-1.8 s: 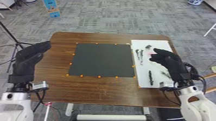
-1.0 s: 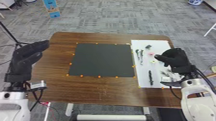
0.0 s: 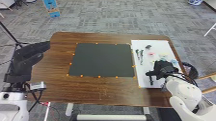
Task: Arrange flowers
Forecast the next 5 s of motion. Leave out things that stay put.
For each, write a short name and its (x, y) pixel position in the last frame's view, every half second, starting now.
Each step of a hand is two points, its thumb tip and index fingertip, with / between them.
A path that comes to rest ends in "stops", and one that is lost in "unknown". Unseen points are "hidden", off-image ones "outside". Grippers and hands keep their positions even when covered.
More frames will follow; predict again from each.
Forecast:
straight green leafy stem: (151, 78) (151, 78) (151, 79) (151, 79) (151, 79) (150, 79) (151, 80) (151, 79) (144, 74) (128, 64) (112, 64)
left robot hand: (43, 55)/(50, 42) (43, 55)/(50, 43) (44, 55)/(51, 42) (43, 55)/(50, 43) (43, 55)/(49, 43) (43, 56)/(49, 43) (44, 56)/(50, 43) (44, 56)/(49, 44) (38, 57)/(43, 46) (26, 60)/(30, 50) (32, 61)/(36, 52)
right robot hand: (146, 74)/(154, 68) (147, 78)/(154, 72) (149, 78)/(152, 73) (148, 77)/(152, 71) (147, 77)/(152, 71) (145, 80)/(150, 74) (147, 80)/(150, 74) (148, 79)/(150, 74) (141, 74)/(144, 69) (126, 64)/(128, 59) (109, 64)/(110, 59)

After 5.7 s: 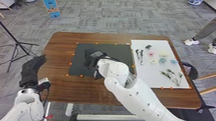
straight green leafy stem: (89, 64) (86, 65) (83, 68) (84, 69) (83, 71) stops
left robot hand: (39, 63)/(45, 55) (47, 60)/(53, 53) (54, 56)/(60, 49) (56, 51)/(63, 43) (54, 51)/(60, 44) (42, 63)/(48, 54) (40, 66)/(47, 58) (39, 69)/(46, 62) (38, 70)/(45, 62) (39, 70)/(45, 63) (39, 71)/(46, 64)
right robot hand: (85, 65)/(86, 58) (82, 66)/(84, 60) (81, 69)/(82, 63) (83, 70)/(84, 63) (80, 64)/(85, 57) (76, 64)/(84, 58) (83, 68)/(85, 63) (91, 73)/(86, 67) (144, 70)/(135, 56) (154, 66)/(156, 61) (161, 70)/(167, 67)

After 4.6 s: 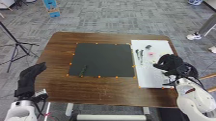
three-branched green sprig: (172, 77) (172, 77) (173, 77) (174, 78) (174, 78) (174, 79) (168, 77) (156, 64) (134, 64) (113, 64) (96, 64)
left robot hand: (39, 70)/(45, 63) (39, 71)/(46, 64) (40, 71)/(47, 64) (41, 71)/(48, 64) (42, 71)/(49, 64) (42, 71)/(49, 64) (40, 69)/(47, 62) (36, 69)/(43, 61) (36, 67)/(43, 60) (35, 66)/(42, 59) (35, 66)/(42, 58)
right robot hand: (154, 65)/(158, 63) (162, 71)/(168, 68) (168, 72)/(175, 69) (173, 71)/(181, 67) (173, 75)/(182, 71) (170, 78)/(174, 73) (167, 73)/(170, 69) (154, 58)/(158, 53) (133, 59)/(137, 54) (111, 60)/(115, 55) (95, 60)/(98, 56)

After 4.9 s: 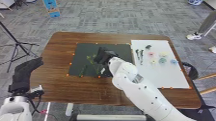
three-branched green sprig: (96, 64) (97, 65) (99, 67) (99, 65) (98, 68) stops
left robot hand: (34, 66)/(42, 58) (36, 65)/(44, 58) (38, 65)/(46, 58) (40, 65)/(49, 57) (41, 65)/(49, 57) (41, 65)/(49, 57) (37, 63)/(45, 56) (38, 63)/(46, 56) (39, 63)/(47, 56) (41, 64)/(49, 56) (42, 64)/(50, 56)
right robot hand: (94, 60)/(98, 55) (96, 62)/(100, 57) (98, 63)/(102, 59) (97, 61)/(101, 56) (94, 59)/(101, 55) (94, 55)/(102, 51) (121, 44)/(128, 39) (137, 53)/(146, 46) (138, 55)/(143, 48) (139, 57)/(140, 50) (138, 56)/(138, 50)

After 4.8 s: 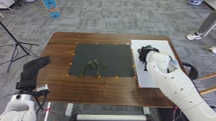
two-branched dark green sprig: (140, 56) (137, 55) (133, 54) (128, 55) (122, 58) (117, 62) (115, 63) (117, 53) (114, 56) (111, 63) (113, 65)
left robot hand: (42, 64)/(50, 56) (42, 64)/(50, 56) (42, 64)/(50, 56) (42, 64)/(50, 56) (42, 64)/(51, 56) (43, 64)/(51, 56) (44, 64)/(52, 56) (45, 63)/(53, 56) stops
right robot hand: (139, 58)/(139, 51) (136, 53)/(138, 48) (134, 48)/(137, 44) (129, 46)/(132, 42) (123, 49)/(125, 44) (118, 53)/(121, 48) (116, 54)/(118, 49) (116, 44)/(119, 40) (115, 49)/(118, 45) (115, 60)/(118, 56) (113, 60)/(118, 56)

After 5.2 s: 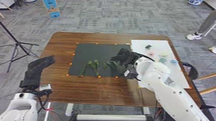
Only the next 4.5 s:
right robot hand: (111, 59)/(118, 55) (108, 59)/(105, 52) (104, 62)/(102, 57) (104, 63)/(103, 59) (107, 63)/(106, 59) (109, 63)/(109, 59) (107, 62)/(107, 57) (107, 64)/(107, 60) (109, 63)/(109, 60) (110, 62)/(112, 59)

